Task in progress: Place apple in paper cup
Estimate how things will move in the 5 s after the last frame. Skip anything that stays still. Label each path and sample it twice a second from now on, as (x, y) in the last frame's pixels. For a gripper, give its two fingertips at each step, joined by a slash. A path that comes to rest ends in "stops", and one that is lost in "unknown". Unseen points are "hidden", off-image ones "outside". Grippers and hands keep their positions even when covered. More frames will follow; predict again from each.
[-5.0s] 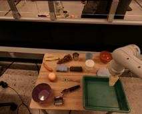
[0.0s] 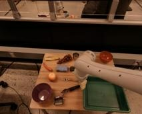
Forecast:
robot's right gripper: (82, 87)/(72, 74) (78, 87)/(67, 74) (74, 86)/(63, 74) (70, 86)/(58, 74) (67, 85)/(55, 74) (64, 84)/(52, 73) (63, 82)/(51, 73) (61, 82)/(50, 73) (60, 81)/(48, 73) (59, 81)/(47, 73) (58, 81)/(47, 73)

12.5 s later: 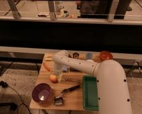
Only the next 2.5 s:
robot's right gripper: (59, 81)/(49, 73) (59, 81)/(48, 73) (58, 81)/(47, 73) (57, 82)/(46, 74) (55, 80)/(48, 76) (53, 78)/(52, 77)

